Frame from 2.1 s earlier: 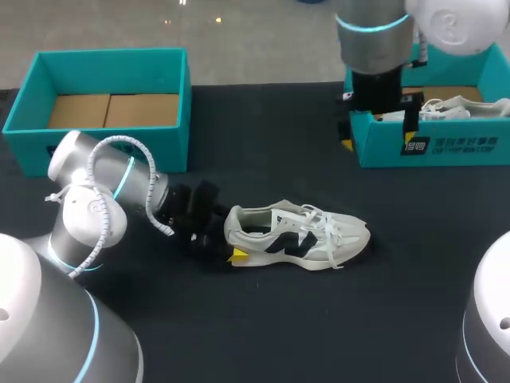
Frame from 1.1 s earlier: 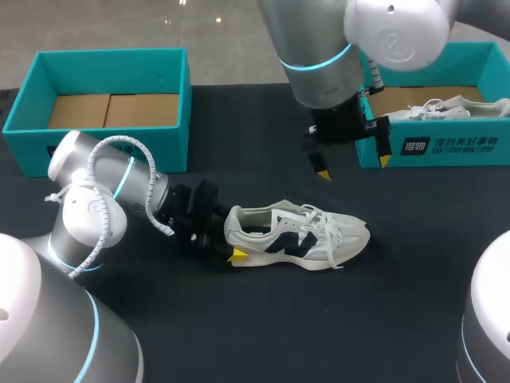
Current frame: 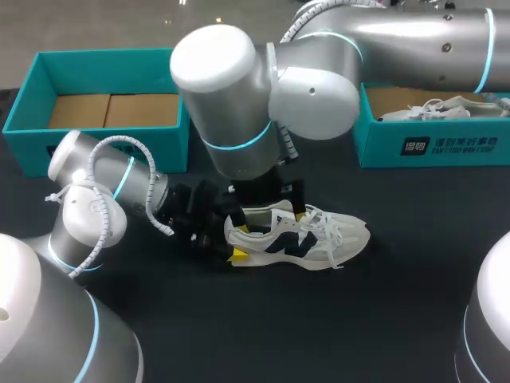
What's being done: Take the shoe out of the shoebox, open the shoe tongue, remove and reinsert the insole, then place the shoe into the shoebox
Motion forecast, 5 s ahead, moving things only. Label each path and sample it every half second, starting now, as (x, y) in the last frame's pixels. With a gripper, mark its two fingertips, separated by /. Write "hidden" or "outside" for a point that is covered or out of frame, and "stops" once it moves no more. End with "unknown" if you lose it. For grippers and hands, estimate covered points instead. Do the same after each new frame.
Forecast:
right gripper: (247, 233)/(299, 222) (251, 230)/(301, 220) (259, 228)/(308, 219) (271, 227)/(319, 217) (285, 221)/(325, 214) (309, 210)/(330, 209) (327, 202)/(339, 204) (315, 202)/(355, 212) (301, 208)/(343, 215) (311, 207)/(325, 210) (324, 214)/(334, 215)

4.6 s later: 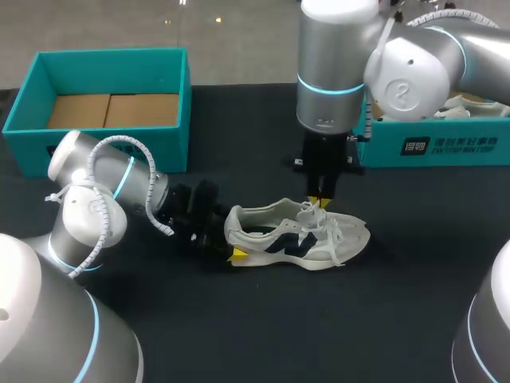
right gripper: (315, 207)/(322, 208) (326, 215)/(338, 216) (337, 224)/(353, 224) (324, 216)/(352, 211) (295, 197)/(340, 183) (280, 202)/(319, 172) (277, 214)/(301, 176) (271, 214)/(285, 178) (265, 234)/(273, 202) (275, 244)/(280, 217) (279, 244)/(283, 219)

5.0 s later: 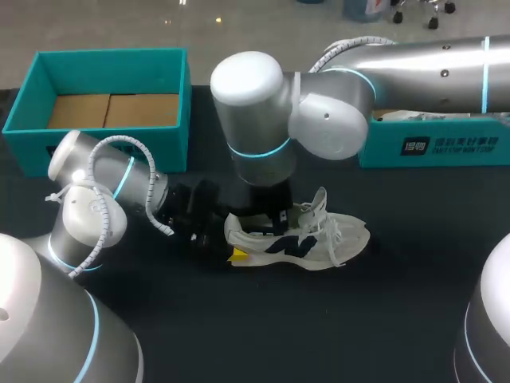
right gripper: (279, 244)/(283, 219) (274, 249)/(279, 224) (273, 253)/(278, 229) (274, 249)/(279, 227) (277, 244)/(282, 221) (278, 248)/(283, 224) (276, 251)/(281, 226) (271, 252)/(277, 229) (272, 253)/(276, 234) (273, 250)/(276, 238) (279, 243)/(280, 235)

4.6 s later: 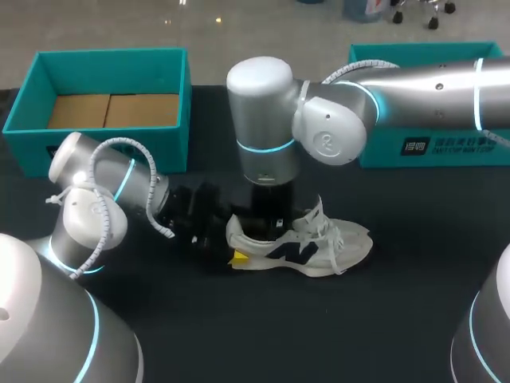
black insole: (300, 247) (300, 243) (300, 239) (294, 230) (286, 221) (273, 216) (273, 217) (273, 218) (271, 216) (263, 184) (259, 148)
right gripper: (273, 249)/(276, 239) (280, 241)/(281, 234) (286, 233)/(287, 229) (282, 219)/(283, 215) (276, 203)/(277, 199) (260, 200)/(260, 196) (264, 206)/(263, 201) (265, 214)/(264, 207) (263, 211)/(263, 205) (256, 177)/(256, 172) (253, 140)/(254, 136)

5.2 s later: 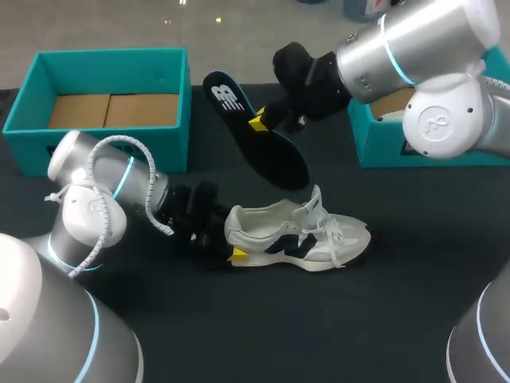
black insole: (258, 134) (260, 135) (258, 113) (274, 96) (292, 90) (292, 94) (312, 105) (331, 121) (348, 136) (358, 144) (359, 148)
right gripper: (252, 126)/(253, 122) (252, 127)/(254, 123) (255, 101)/(257, 99) (272, 82)/(274, 81) (291, 77)/(292, 77) (291, 82)/(292, 81) (311, 91)/(312, 90) (329, 106)/(331, 105) (346, 120)/(348, 119) (357, 129)/(358, 128) (359, 133)/(361, 132)

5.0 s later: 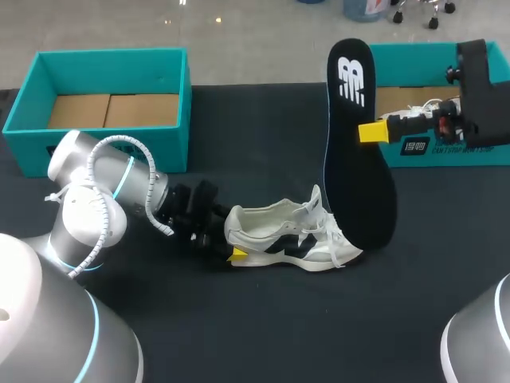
left gripper: (247, 256)/(249, 227) (246, 257)/(249, 225) (244, 255)/(247, 222) (243, 254)/(246, 219) (240, 255)/(245, 219) (238, 248)/(244, 211) (234, 240)/(241, 204) (230, 234)/(237, 199) (227, 231)/(233, 195) (228, 227)/(234, 191) (245, 221)/(251, 185)

